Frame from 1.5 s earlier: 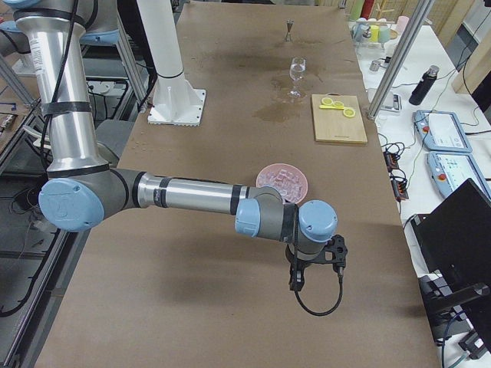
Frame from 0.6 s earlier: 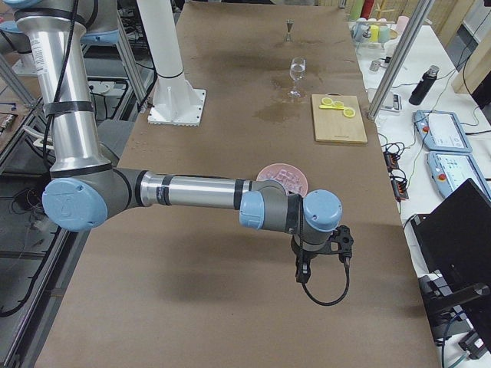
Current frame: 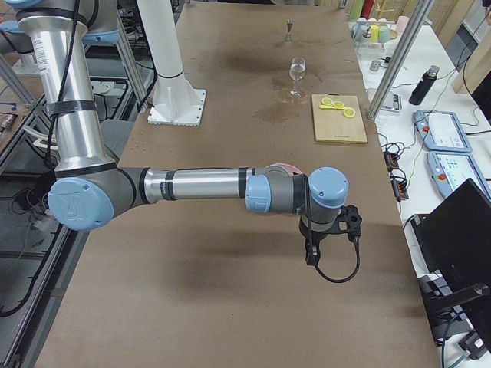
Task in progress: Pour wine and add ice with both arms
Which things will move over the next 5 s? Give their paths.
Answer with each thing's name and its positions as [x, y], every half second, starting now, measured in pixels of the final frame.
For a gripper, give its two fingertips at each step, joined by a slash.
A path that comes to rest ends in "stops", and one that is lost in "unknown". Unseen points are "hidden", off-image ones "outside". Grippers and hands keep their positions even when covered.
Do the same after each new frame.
robot's left gripper: outside outside [291, 2]/[291, 7] [286, 3]/[286, 9] [284, 1]/[285, 7] [284, 6]/[285, 13] [286, 14]/[286, 21] [287, 18]/[288, 25] [290, 22]/[291, 29] stops
robot's right gripper: [308, 230]/[309, 259] [309, 219]/[310, 247] [309, 203]/[308, 229] [306, 178]/[304, 201] [308, 162]/[306, 182] [303, 163]/[303, 181] [293, 170]/[292, 187] [289, 178]/[287, 195] [285, 184]/[283, 200] [284, 187]/[283, 196] [286, 186]/[285, 190]

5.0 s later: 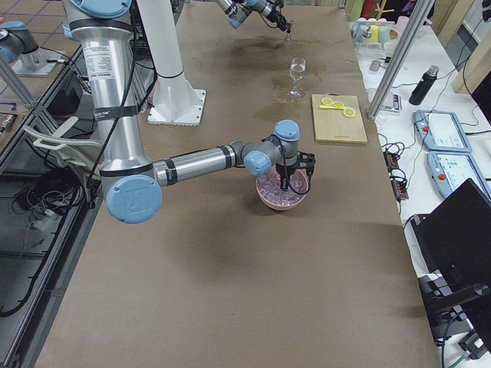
clear ice cube: [284, 189] [291, 178] [298, 166] [303, 156] [304, 149] [305, 143] stops
robot's right gripper: [285, 186]/[285, 190] [291, 179]/[290, 184] [298, 168]/[298, 172] [304, 150]/[304, 154] [304, 139]/[304, 144] stops

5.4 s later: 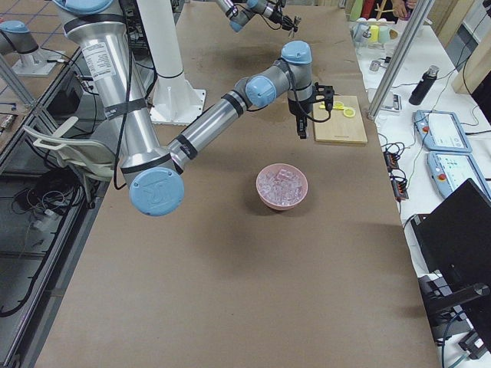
steel jigger: [295, 26] [298, 22] [302, 18] [304, 17] [301, 27] [299, 35] [297, 37] [297, 41] [296, 45] stops
clear ice cube: [303, 137] [300, 136] [298, 135] [295, 134] [292, 134] [290, 133] [286, 131] [287, 128] [288, 124] [291, 125] [293, 125]
robot's left gripper: [298, 28]/[298, 29] [297, 16]/[297, 18] [299, 8]/[299, 10] [309, 16]/[309, 19] [306, 29]/[306, 32] [301, 34]/[301, 38] [300, 36]/[300, 39] [299, 38]/[298, 42] [298, 43]/[298, 47] stops
robot's right gripper: [304, 133]/[304, 138] [298, 129]/[298, 133] [296, 128]/[296, 133] [296, 131]/[295, 135] [292, 130]/[292, 135] [291, 129]/[290, 133] [287, 128]/[287, 132] [287, 124]/[287, 129] [289, 120]/[289, 125] [292, 120]/[291, 125] [293, 122]/[293, 127]

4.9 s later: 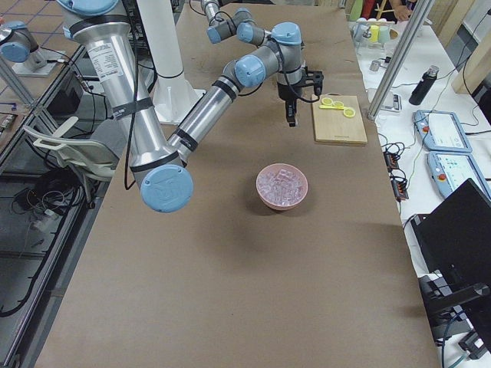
robot's left gripper: [299, 45]/[298, 49] [299, 44]/[298, 48] [300, 41]/[299, 45] [300, 39]/[299, 43] [300, 38]/[299, 42] [300, 36]/[299, 40] [300, 36]/[299, 40] [301, 36]/[299, 40] [301, 33]/[300, 37] stops

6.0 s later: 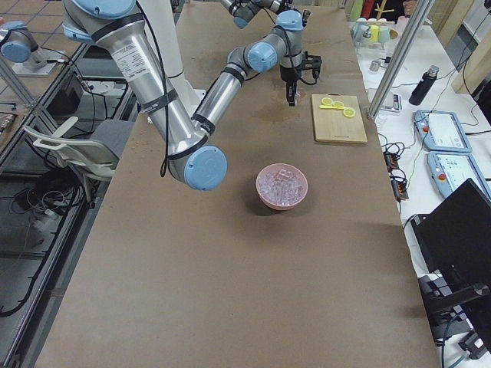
clear ice cube: [292, 105] [291, 88] [291, 72] [292, 63] [294, 59] [297, 60] [300, 60] [300, 62] hidden hidden hidden
robot's left gripper: [307, 21]/[307, 24] [308, 11]/[308, 13] [305, 10]/[304, 12] [302, 11]/[302, 13] [303, 14]/[303, 15] [303, 19]/[303, 21] [305, 21]/[305, 22] stops
robot's right gripper: [293, 102]/[292, 106] [290, 83]/[289, 87] [291, 69]/[291, 72] [290, 60]/[289, 63] [295, 56]/[294, 59] [298, 57]/[298, 60] [301, 58]/[300, 61] [303, 53]/[301, 63] [308, 54]/[307, 68] [321, 81]/[320, 96] [332, 116]/[334, 133]

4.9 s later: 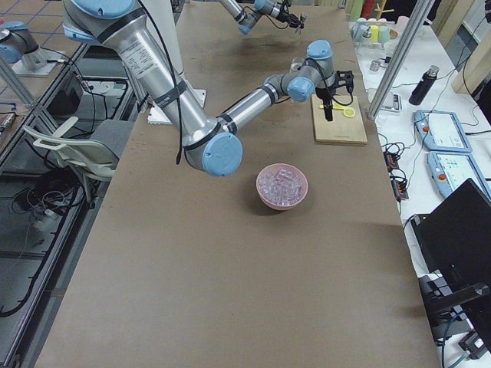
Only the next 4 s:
robot's left gripper: [305, 24]/[305, 26] [304, 25]/[304, 26] [303, 27]/[303, 29] [302, 29]/[302, 31] [301, 30]/[301, 32] [301, 30]/[301, 32] [301, 29]/[301, 33] [299, 26]/[299, 31] [296, 24]/[295, 29]
robot's right gripper: [329, 104]/[330, 121] [338, 138]/[340, 156] [346, 163]/[349, 186] [344, 189]/[349, 215] [331, 210]/[332, 238] [313, 230]/[310, 258] [309, 234]/[305, 262] [314, 234]/[310, 262] [316, 232]/[313, 260]

